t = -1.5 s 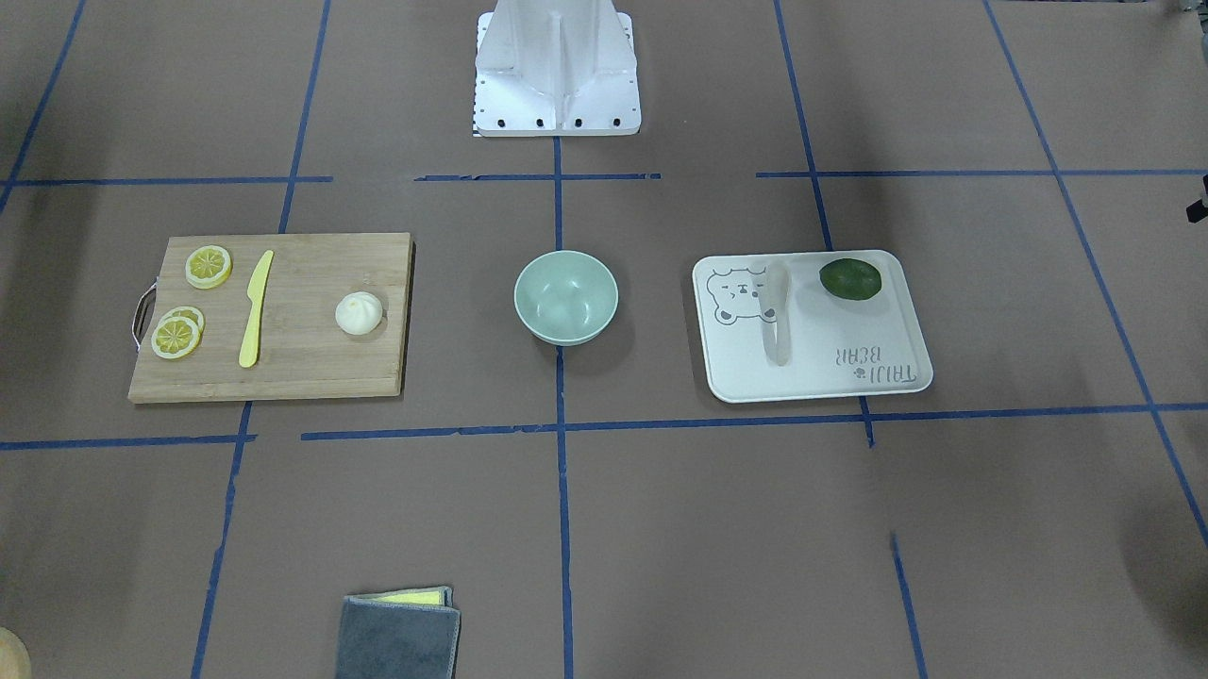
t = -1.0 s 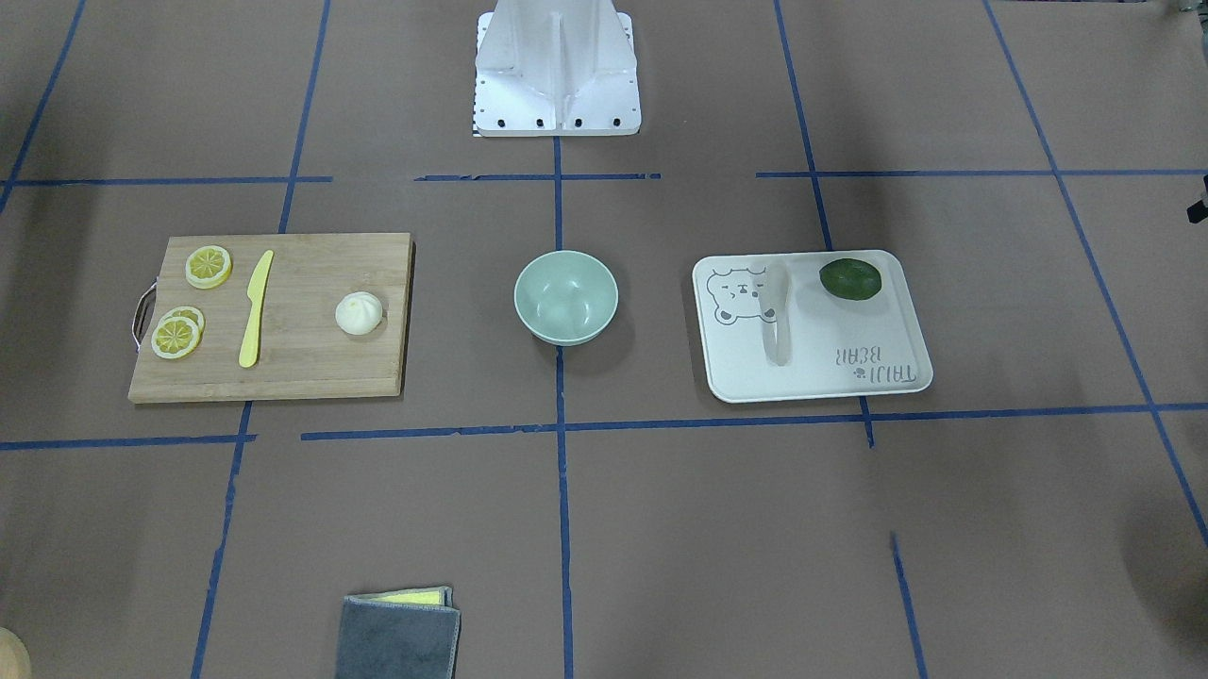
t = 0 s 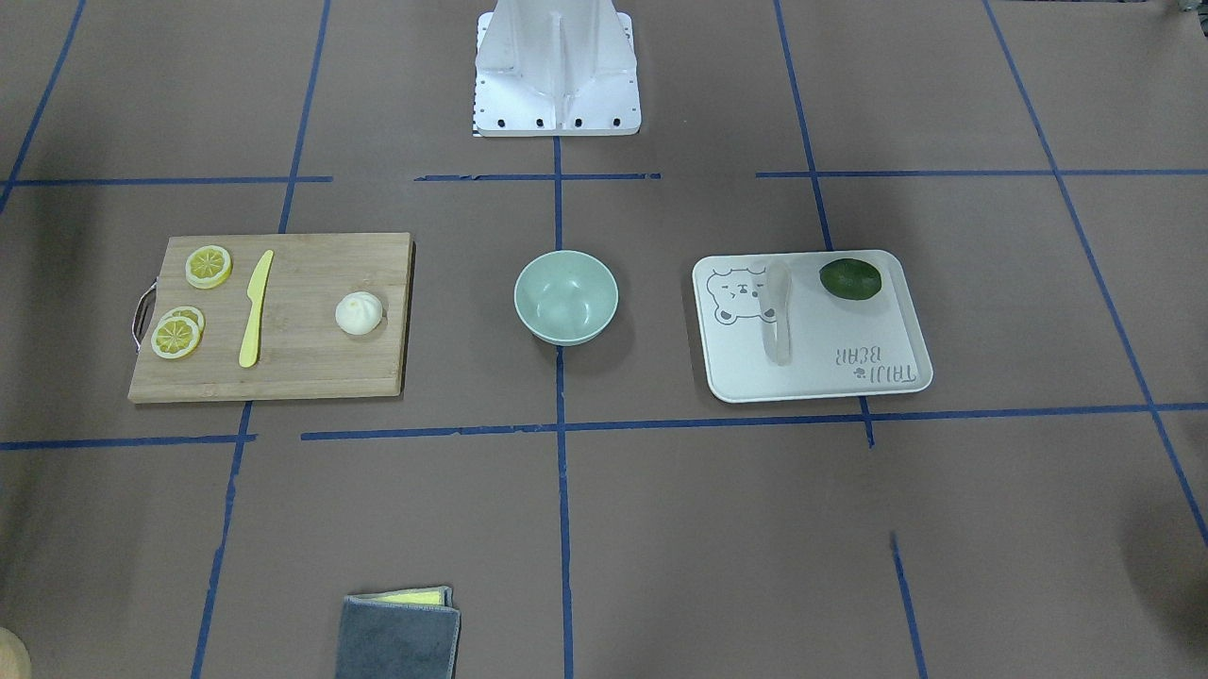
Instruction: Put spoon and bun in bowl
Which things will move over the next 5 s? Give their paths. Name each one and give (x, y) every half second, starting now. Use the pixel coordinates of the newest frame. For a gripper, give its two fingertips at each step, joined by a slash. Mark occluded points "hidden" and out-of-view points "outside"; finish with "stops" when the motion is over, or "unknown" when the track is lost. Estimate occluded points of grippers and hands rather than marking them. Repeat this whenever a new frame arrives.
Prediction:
white spoon: (776, 311) (776, 311) (776, 311) (776, 311) (776, 311) (776, 311) (776, 311) (776, 311) (776, 311) (759, 316) (739, 321)
robot's left gripper: outside outside/(1178, 318) (1013, 356)/(935, 324) (882, 353)/(811, 338) (823, 340)/(760, 333) (815, 341)/(759, 336) (799, 341)/(767, 339) (792, 335)/(761, 334) (786, 333)/(764, 333) (777, 331)/(767, 330) (747, 335)/(737, 336)

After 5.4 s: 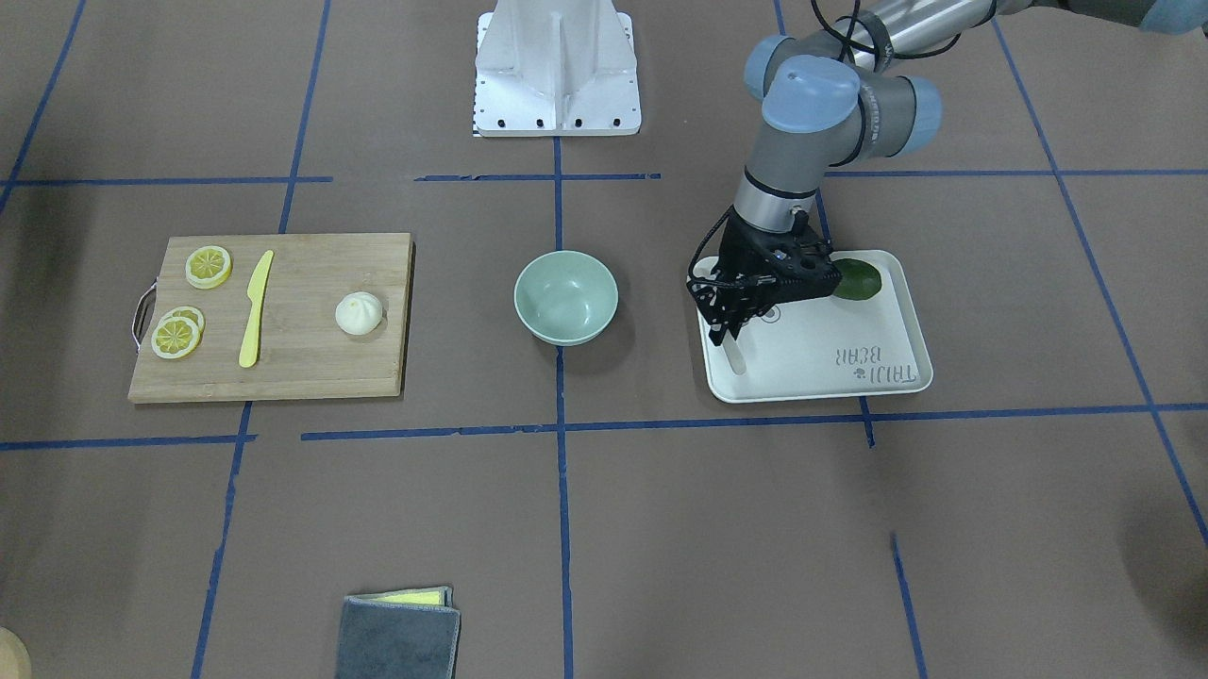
white spoon: (725, 324) (654, 320) (605, 312) (586, 313) stops
robot's left gripper: (696, 339)/(685, 342) (625, 329)/(615, 333) (602, 319)/(591, 323) (614, 311)/(578, 319) (673, 292)/(604, 287) (875, 324)/(793, 307) (1147, 328)/(1061, 313) outside outside stops
robot's right gripper: outside outside outside outside outside outside (127, 252)/(31, 284) (275, 222)/(189, 248) (336, 259)/(260, 278) (375, 286)/(305, 305) (381, 295)/(317, 313)

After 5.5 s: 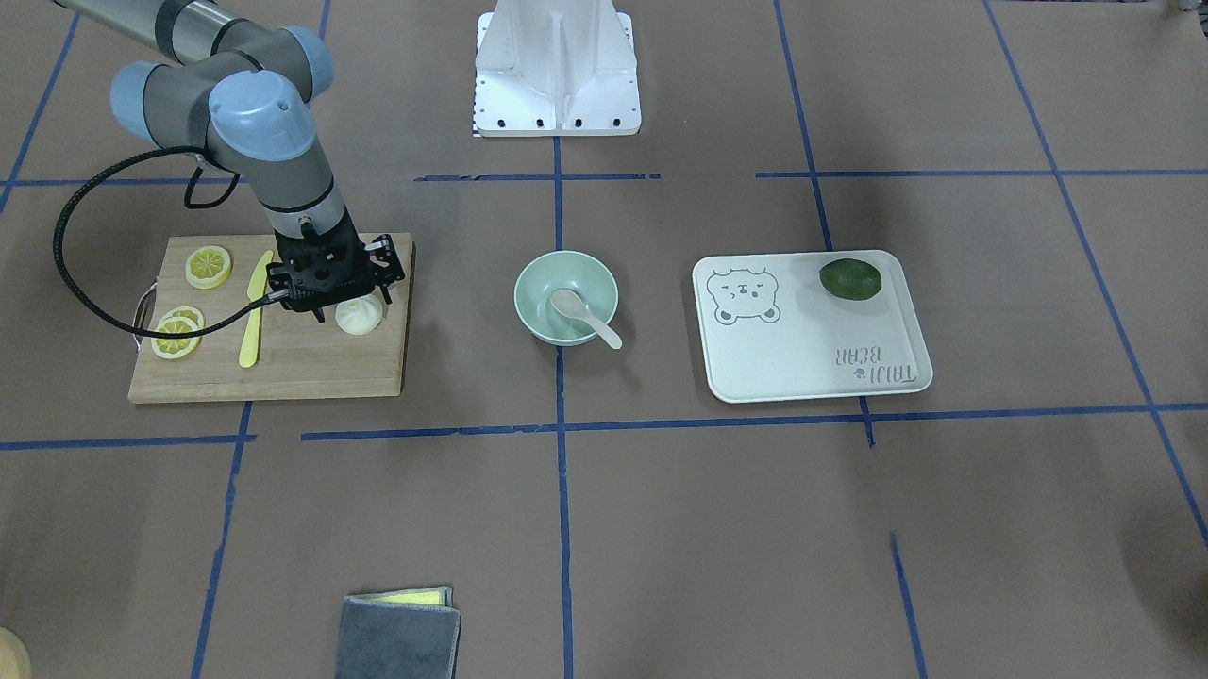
white bun: (359, 313) (361, 314) (385, 313) (474, 305) (562, 297) (563, 300) (557, 305) stops
robot's right gripper: (384, 301)/(324, 318) (376, 309)/(342, 319) (395, 308)/(385, 310) (493, 287)/(486, 288) (571, 290)/(565, 290) (591, 286)/(541, 289) (549, 315)/(473, 326) (283, 378)/(185, 407) outside outside outside

